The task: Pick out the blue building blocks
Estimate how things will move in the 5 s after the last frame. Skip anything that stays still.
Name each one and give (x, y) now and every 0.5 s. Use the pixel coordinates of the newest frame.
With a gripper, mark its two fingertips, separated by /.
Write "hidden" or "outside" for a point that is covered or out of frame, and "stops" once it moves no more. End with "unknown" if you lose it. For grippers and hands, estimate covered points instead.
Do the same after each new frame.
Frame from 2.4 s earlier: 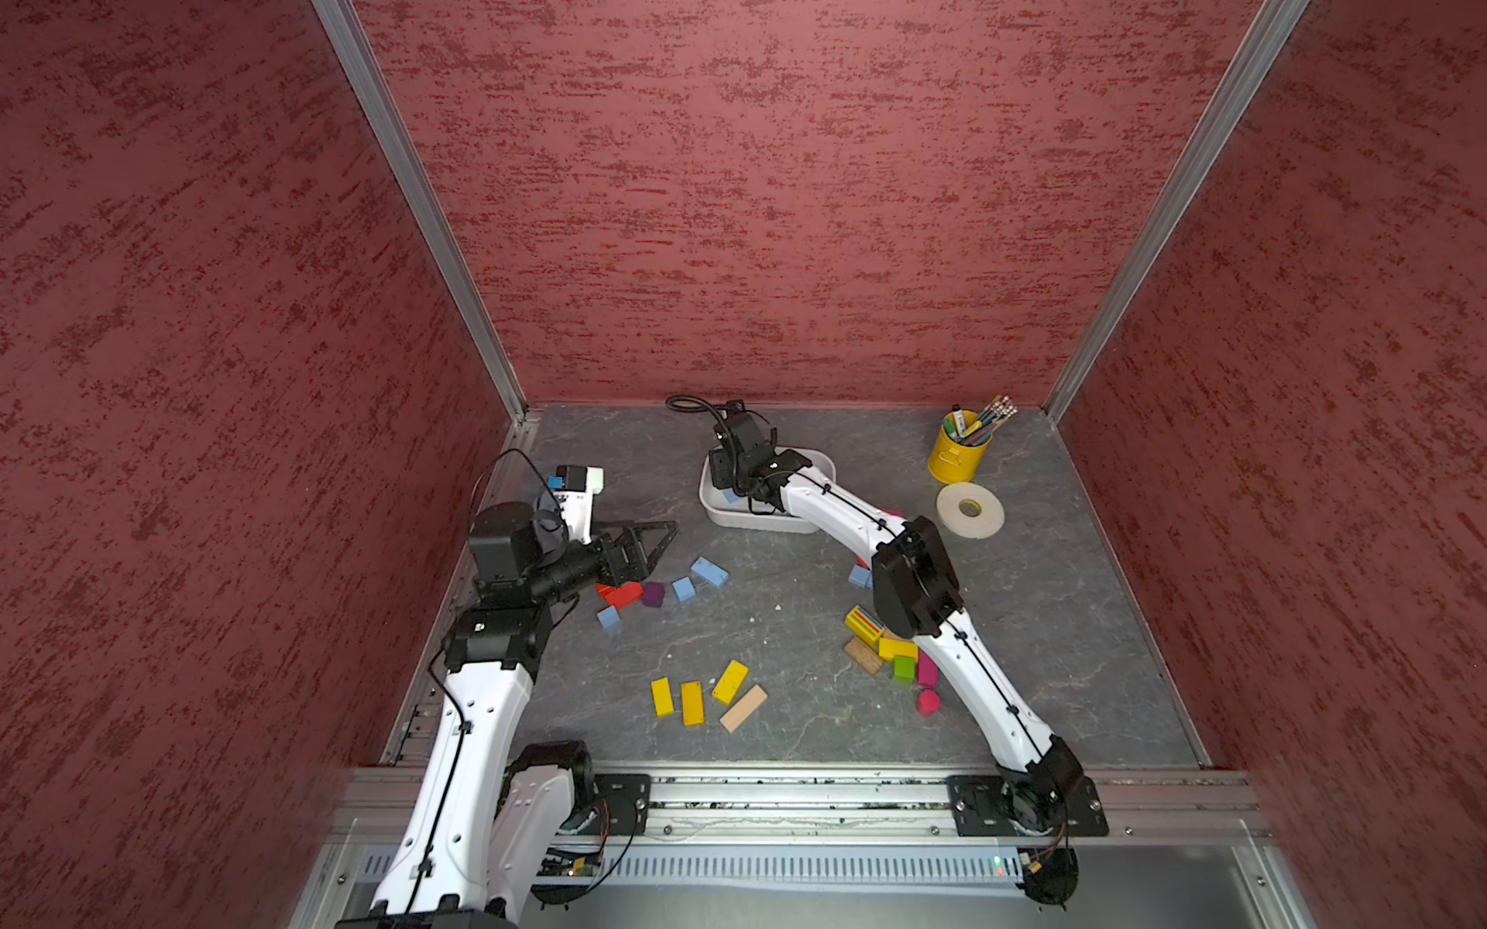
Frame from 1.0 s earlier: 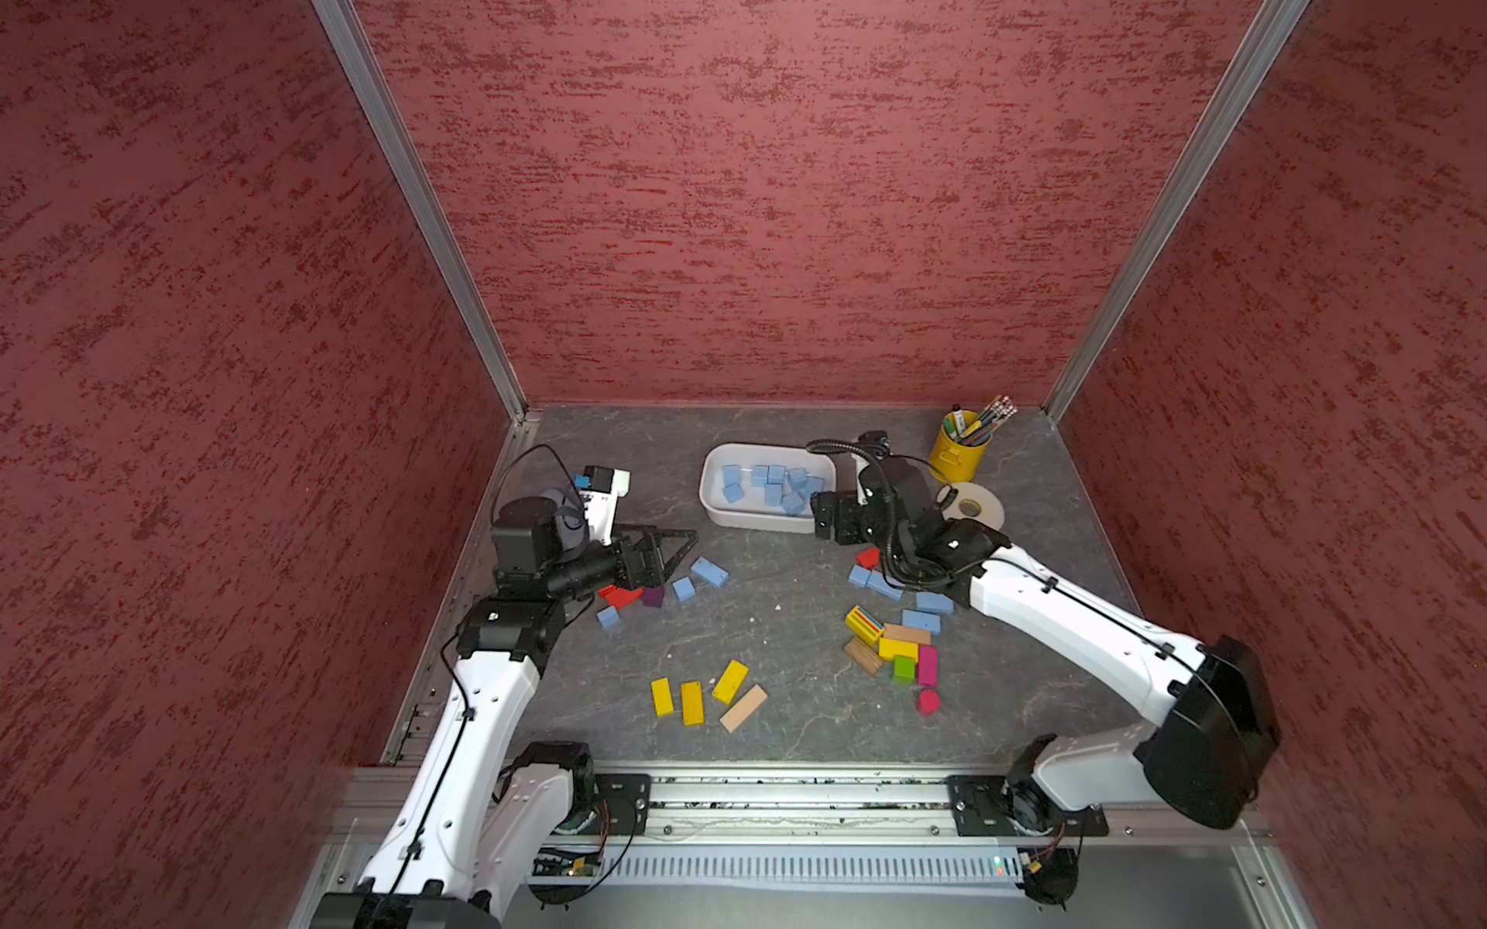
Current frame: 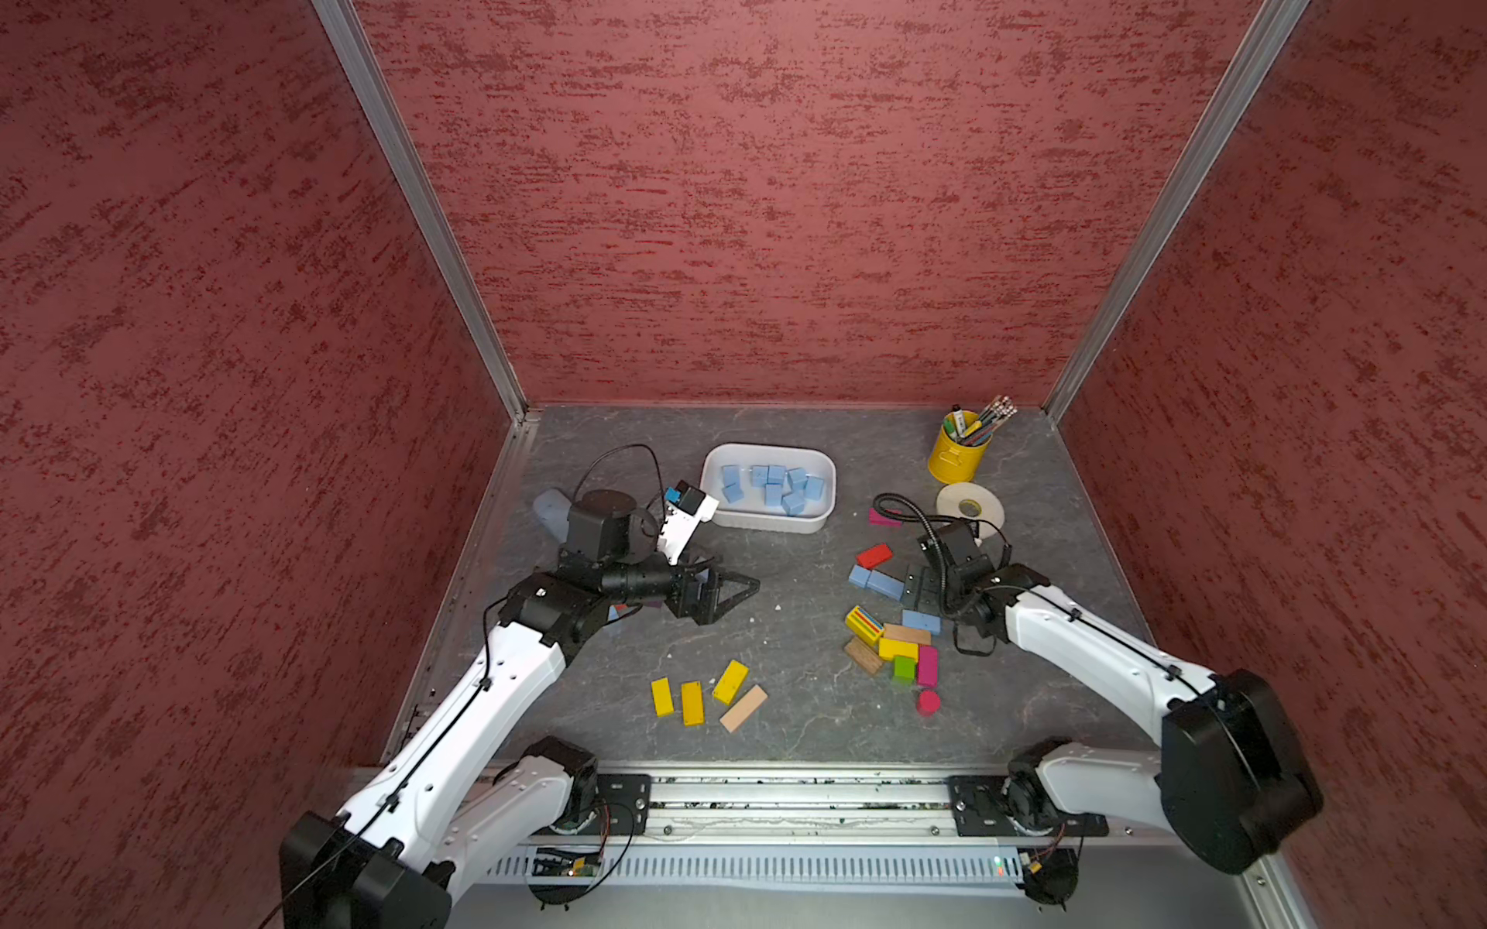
robot's right gripper: (913, 588)/(971, 601) (915, 597)/(966, 607) (913, 598)/(955, 606) (914, 602)/(949, 608) (916, 595)/(951, 601) (900, 548)/(934, 555) (860, 515)/(891, 522) (794, 490)/(823, 495) (738, 490)/(767, 491) (722, 491)/(750, 492) (715, 487)/(755, 489)

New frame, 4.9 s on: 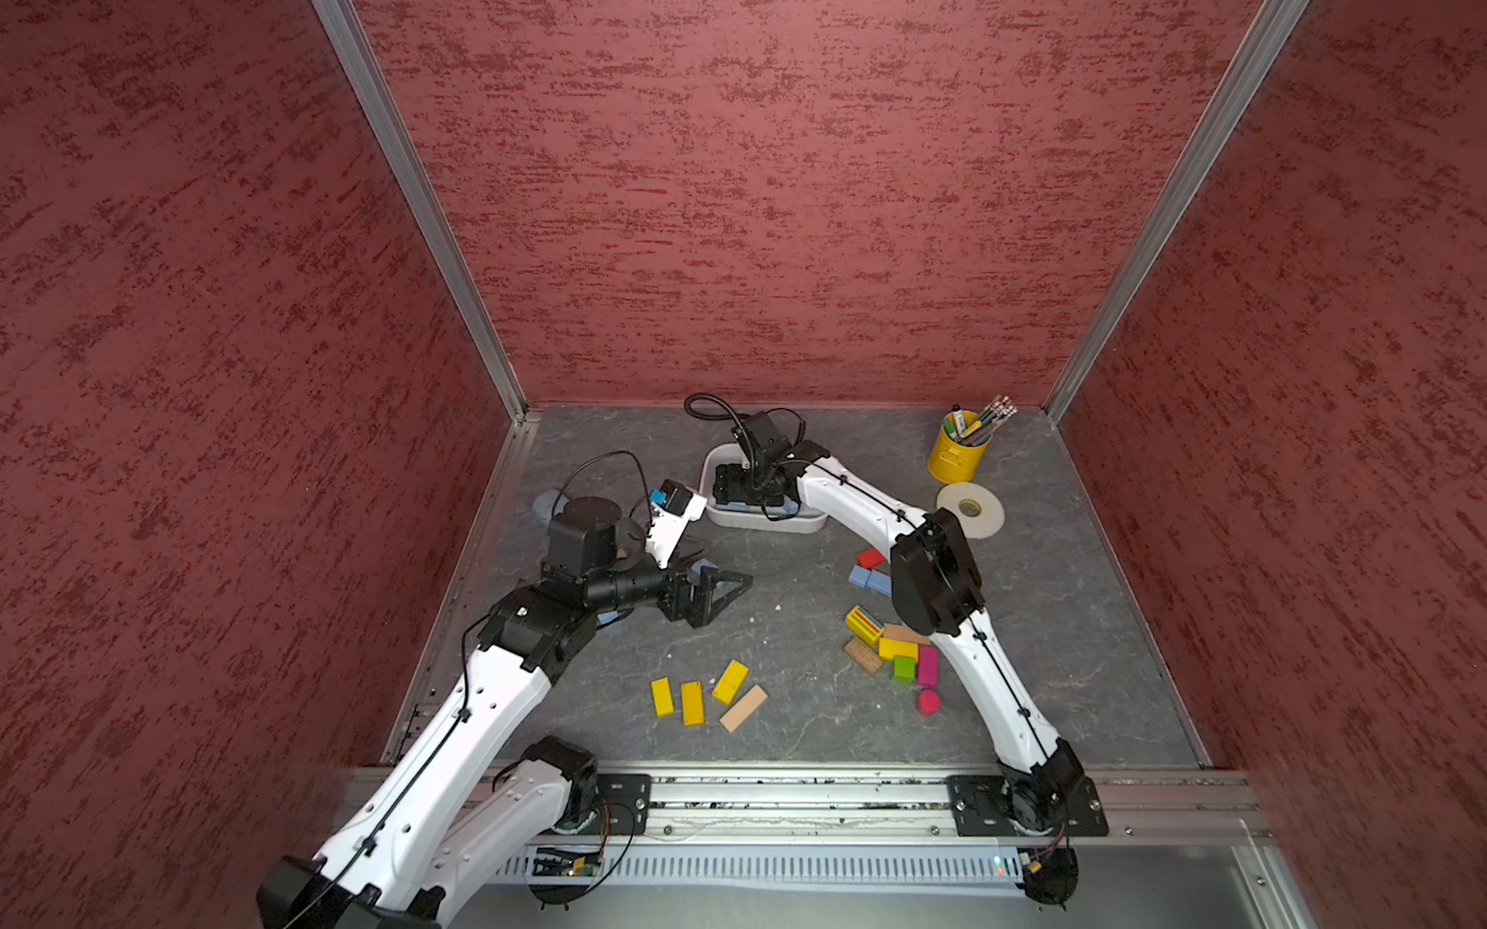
robot's left gripper: (714, 549)/(751, 581) (713, 548)/(750, 580) (726, 558)/(769, 590) (793, 564)/(844, 596) (859, 580)/(914, 606) (879, 591)/(934, 611) (880, 590)/(934, 607) (870, 584)/(923, 598) (862, 570)/(913, 585) (871, 573)/(914, 603) (871, 573)/(905, 600)
robot's right gripper: (717, 489)/(754, 491) (715, 472)/(763, 473) (773, 457)/(827, 456) (884, 507)/(940, 516) (958, 530)/(1013, 555) (980, 523)/(1034, 553) stops

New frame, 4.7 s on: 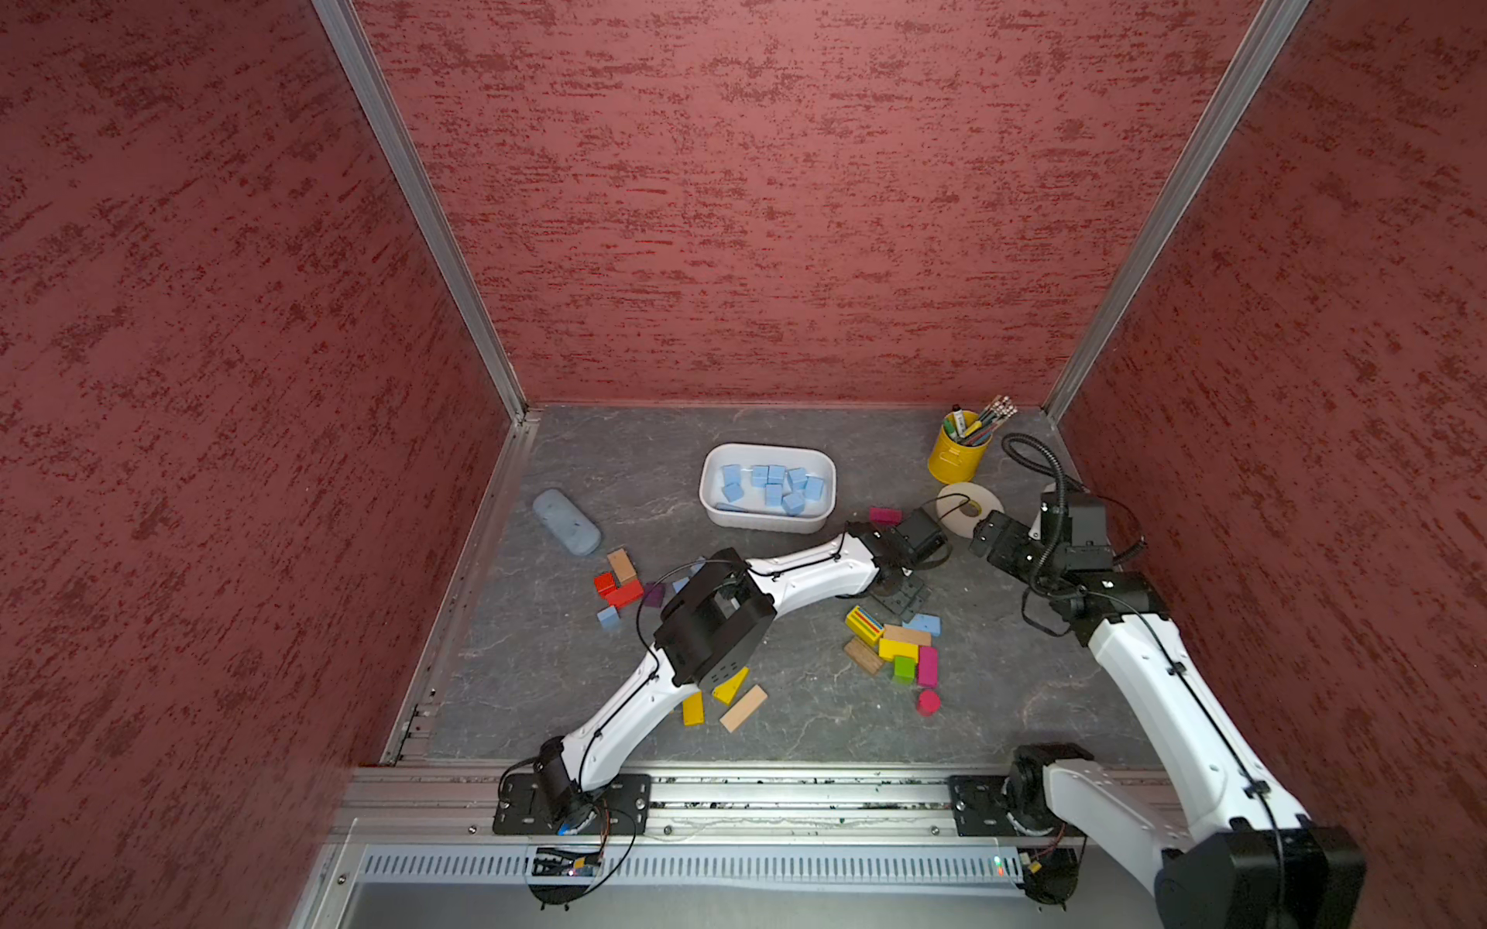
robot's left gripper: (870, 572)/(910, 603) (874, 575)/(902, 596) (869, 575)/(898, 595) (847, 498)/(883, 510) (765, 479)/(800, 484) (721, 470)/(754, 470) (728, 474)/(759, 474) (728, 483)/(758, 485) (723, 486)/(768, 488) (726, 455)/(781, 456) (705, 499)/(761, 506)

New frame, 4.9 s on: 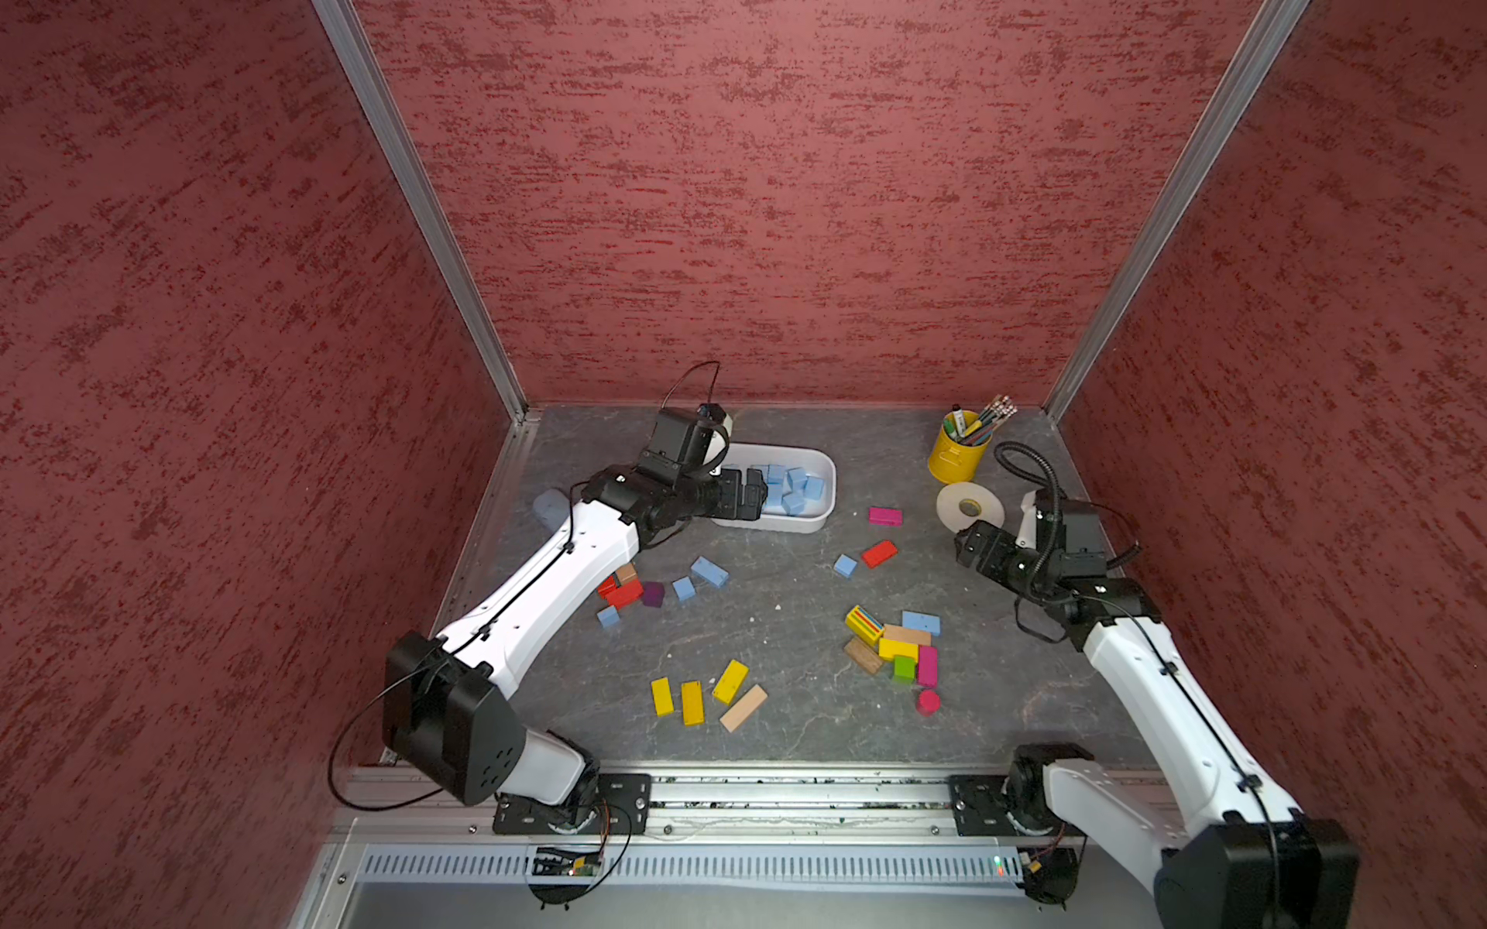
robot's left gripper: (709, 487)/(766, 492) (690, 531)/(745, 542) (695, 542)/(746, 562) (695, 544)/(744, 567) (696, 552)/(742, 577) (694, 557)/(739, 581) (691, 558)/(730, 577) (695, 565)/(724, 579) (693, 563)/(722, 575) (702, 512)/(734, 519) (718, 488)/(750, 492)
robot's right gripper: (956, 538)/(1007, 563) (943, 543)/(990, 567) (936, 545)/(981, 568) (934, 547)/(979, 570) (934, 548)/(979, 571) (934, 548)/(979, 571) (934, 548)/(979, 571) (934, 548)/(979, 571) (934, 548)/(979, 571) (931, 547)/(975, 568) (922, 534)/(960, 547)

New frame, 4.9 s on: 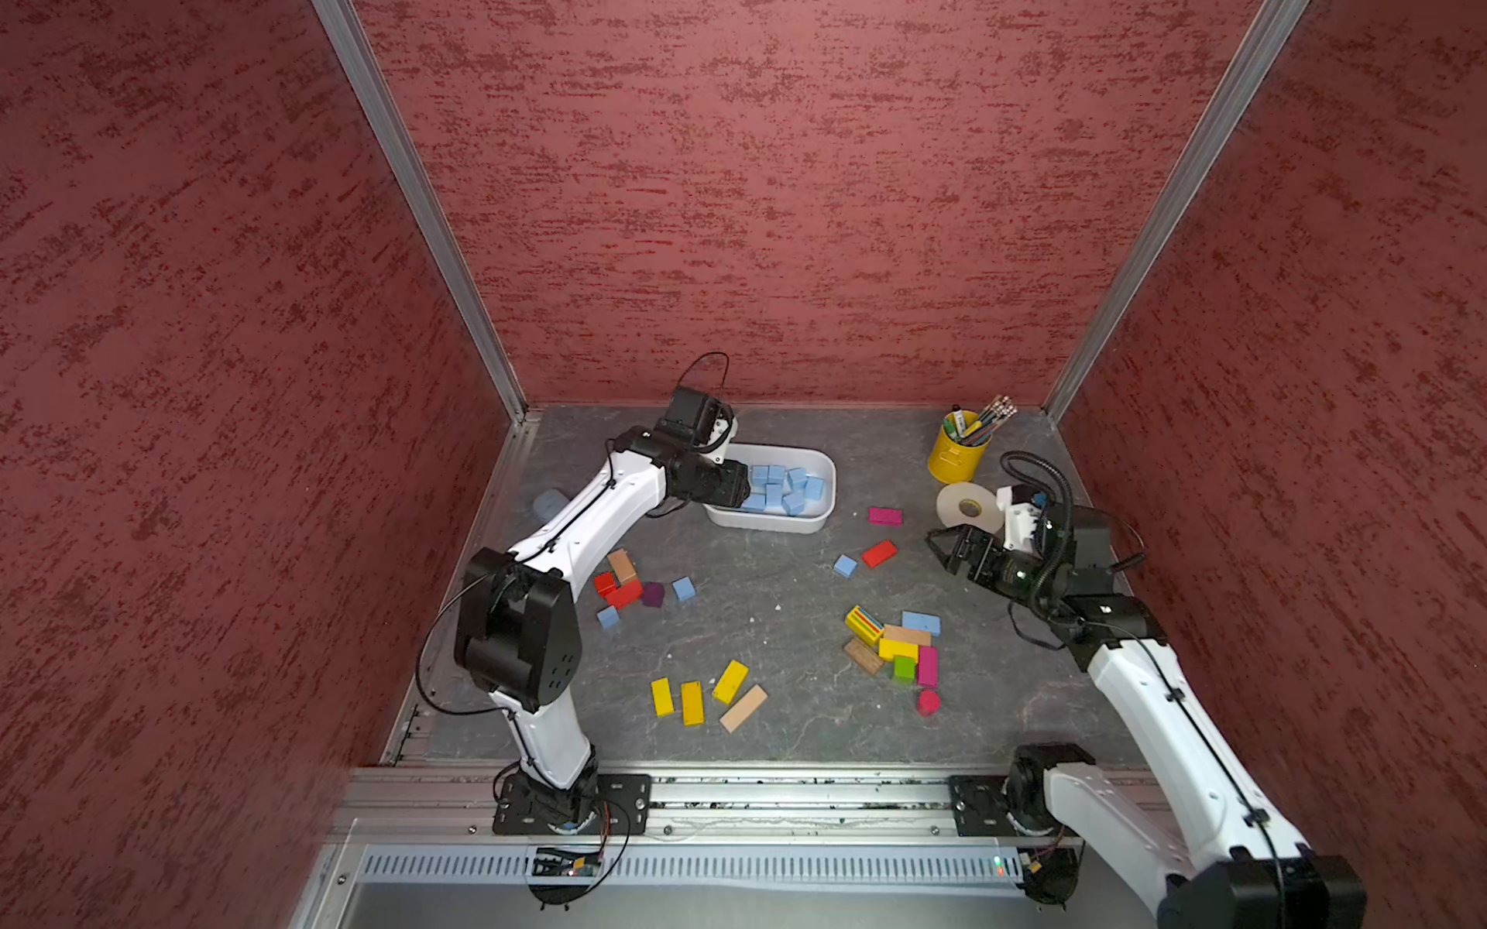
robot's left gripper: (714, 487)/(746, 492) (725, 488)/(756, 492) (726, 504)/(756, 506) (725, 503)/(763, 504) (723, 485)/(772, 488) (713, 482)/(766, 490) (694, 512)/(746, 532) (689, 529)/(738, 562) (686, 542)/(734, 579) stops
robot's right gripper: (925, 537)/(964, 553) (905, 538)/(942, 539) (894, 540)/(930, 537) (884, 545)/(921, 540) (880, 547)/(918, 542) (882, 555)/(924, 553) (890, 569)/(938, 574) (902, 584)/(955, 594) (905, 596)/(962, 611) (905, 610)/(963, 623) (900, 615)/(953, 626)

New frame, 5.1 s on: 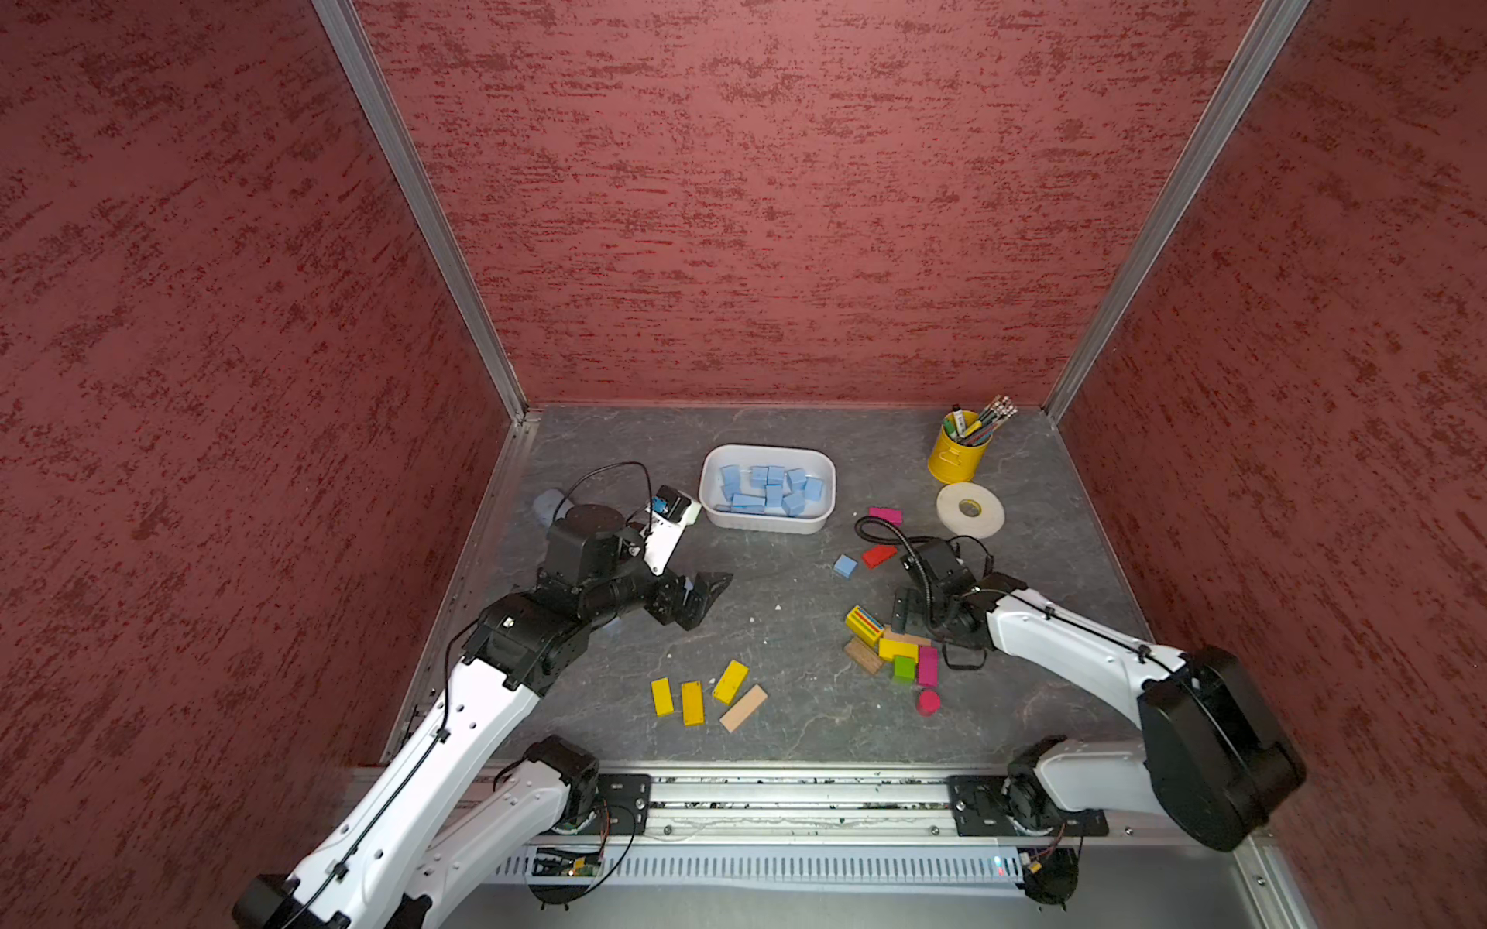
robot's left gripper: (681, 540)/(730, 578) (681, 540)/(730, 578) (680, 540)/(729, 578) (675, 538)/(725, 576) (671, 539)/(722, 576) (670, 539)/(721, 577) (668, 539)/(720, 576) (667, 538)/(719, 576) (663, 539)/(716, 575) (658, 536)/(713, 569) (646, 545)/(705, 556)
robot's right gripper: (899, 616)/(951, 625) (901, 622)/(945, 629) (904, 621)/(938, 627) (891, 574)/(926, 580) (818, 500)/(851, 502) (759, 480)/(789, 479) (737, 476)/(767, 475) (724, 478)/(768, 477) (719, 465)/(769, 464) (743, 451)/(796, 451) (785, 504)/(836, 501)

